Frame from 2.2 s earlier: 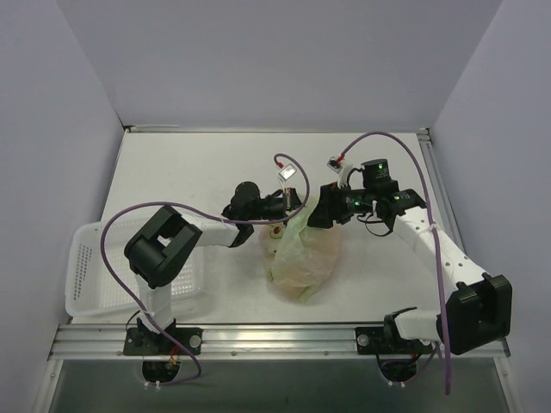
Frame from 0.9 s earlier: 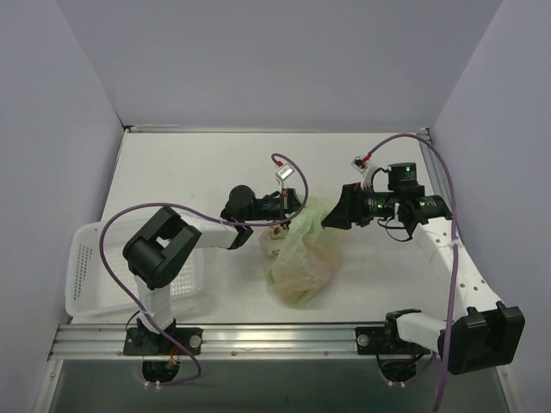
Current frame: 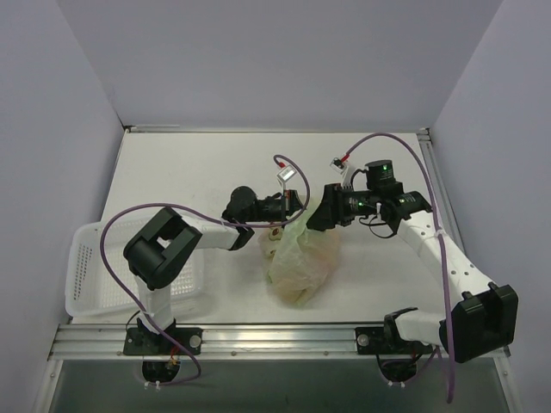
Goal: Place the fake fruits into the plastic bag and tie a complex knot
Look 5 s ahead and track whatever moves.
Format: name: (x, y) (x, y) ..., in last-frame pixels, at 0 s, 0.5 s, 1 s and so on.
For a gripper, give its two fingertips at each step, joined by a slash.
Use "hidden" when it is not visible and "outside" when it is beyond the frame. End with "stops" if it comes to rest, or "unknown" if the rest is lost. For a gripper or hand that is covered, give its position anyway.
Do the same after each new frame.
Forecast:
robot's left gripper: (326, 227)/(326, 227) (325, 225)/(325, 225) (325, 225)/(325, 225) (326, 225)/(326, 225) (327, 228)/(327, 228) (326, 225)/(326, 225) (326, 224)/(325, 225) (321, 223)/(321, 224) (309, 214)/(309, 217) (279, 204)/(281, 218) (297, 215)/(297, 231)
robot's right gripper: (305, 225)/(314, 222) (311, 220)/(322, 218) (327, 232)/(334, 228) (333, 225)/(338, 222) (315, 236)/(323, 232) (315, 233)/(321, 230) (319, 231)/(322, 228) (325, 227)/(326, 225) (328, 225)/(329, 224) (327, 226)/(328, 225) (323, 227)/(324, 226)

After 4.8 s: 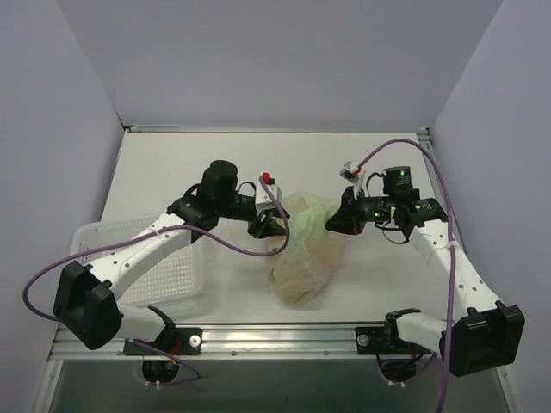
robot's left gripper: (290, 216)/(289, 232) (299, 221)/(299, 221) (280, 218)/(280, 218) (269, 219)/(269, 219) (264, 213)/(265, 235) (264, 206)/(265, 235) (264, 204)/(267, 229) (264, 204)/(267, 229) (262, 204)/(265, 228) (266, 205)/(266, 229) (267, 217)/(267, 217)
robot's right gripper: (324, 227)/(325, 225) (322, 227)/(323, 226) (338, 224)/(339, 223) (353, 231)/(354, 230) (352, 245)/(360, 230) (348, 240)/(354, 229) (334, 241)/(338, 231) (327, 248)/(330, 238) (322, 250)/(325, 236) (324, 243)/(325, 241) (336, 232)/(337, 230)

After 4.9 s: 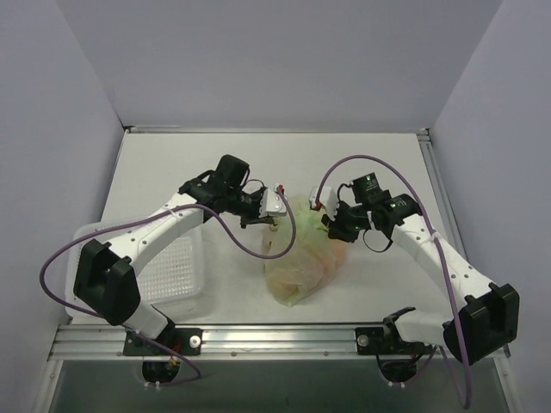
pale green plastic bag with fake fruits: (304, 249) (303, 246) (304, 248) (302, 249) (302, 249) (302, 248) (302, 237) (303, 239) stops
robot's left gripper: (274, 221)/(274, 221) (260, 216)/(260, 216) (258, 223)/(258, 223) (259, 224)/(259, 224) (259, 214)/(258, 232) (269, 228)/(269, 228) (260, 212)/(260, 212) (260, 221)/(260, 221) (260, 225)/(260, 225) (263, 225)/(263, 225) (266, 223)/(266, 223)
robot's right gripper: (329, 236)/(330, 233) (349, 231)/(350, 229) (352, 240)/(353, 237) (347, 254)/(350, 237) (344, 241)/(344, 239) (343, 237)/(344, 235) (353, 227)/(354, 225) (365, 237)/(367, 236) (358, 242)/(371, 226) (338, 248)/(347, 230) (329, 239)/(341, 219)

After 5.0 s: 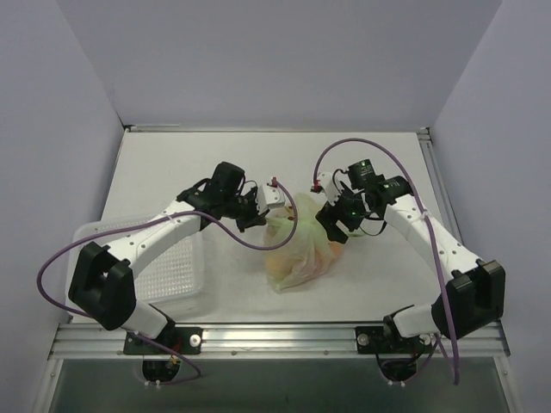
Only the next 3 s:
pale green plastic bag with fake fruits: (303, 242) (304, 244) (310, 238) (371, 172) (378, 170) stops
robot's left gripper: (266, 223)/(266, 223) (270, 220)/(270, 221) (261, 203)/(268, 219) (242, 169)/(261, 189) (222, 180)/(245, 193) (193, 180)/(218, 186) (198, 225)/(222, 233)
robot's right gripper: (329, 239)/(341, 219) (305, 238)/(316, 218) (319, 223)/(321, 221) (382, 157)/(384, 156) (371, 164)/(394, 164) (380, 153)/(412, 153) (343, 236)/(367, 238)

